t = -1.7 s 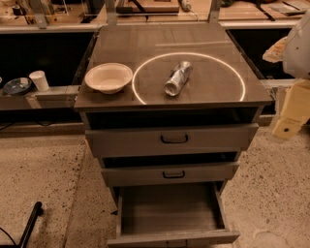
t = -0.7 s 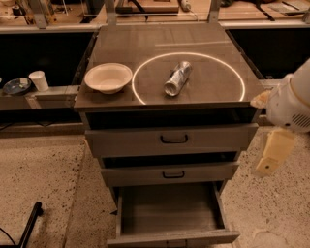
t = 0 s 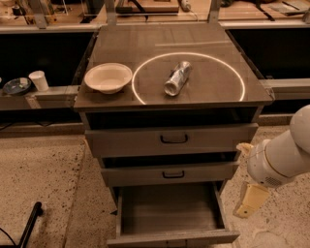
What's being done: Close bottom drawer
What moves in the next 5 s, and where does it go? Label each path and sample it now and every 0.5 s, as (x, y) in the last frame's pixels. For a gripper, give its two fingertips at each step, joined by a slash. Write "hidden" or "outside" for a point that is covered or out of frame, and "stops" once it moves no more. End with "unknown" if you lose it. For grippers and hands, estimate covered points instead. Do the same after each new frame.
robot gripper with yellow fingers: (237, 146)/(239, 216) (229, 147)/(233, 217) (228, 151)/(232, 219) (231, 158)/(234, 221) (233, 164)/(235, 223) (222, 186)/(226, 233) (211, 208)/(217, 242) (203, 227)/(209, 246) (202, 234)/(204, 244) (200, 239)/(201, 242) (199, 242)/(201, 246)

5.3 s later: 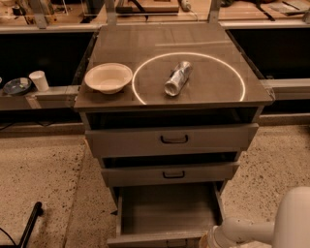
gray drawer with black handle: (172, 216) (171, 214) (171, 211) (171, 207) (170, 205) (170, 204) (170, 204) (170, 204) (170, 204) (170, 203) (170, 200)
robot gripper with yellow fingers: (199, 243)/(201, 246) (199, 239)/(201, 246) (200, 232)/(203, 246) (201, 224)/(206, 246) (201, 223)/(208, 246) (200, 225)/(207, 246) (197, 230)/(202, 246) (191, 229)/(193, 237) (186, 225)/(187, 229) (183, 222)/(184, 226) (182, 219)/(183, 222)

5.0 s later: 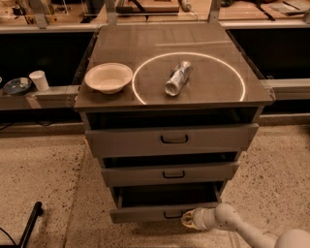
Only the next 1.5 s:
robot gripper with yellow fingers: (182, 219)/(183, 222) (182, 218)/(183, 222) (182, 215)/(185, 229) (183, 211)/(187, 237)

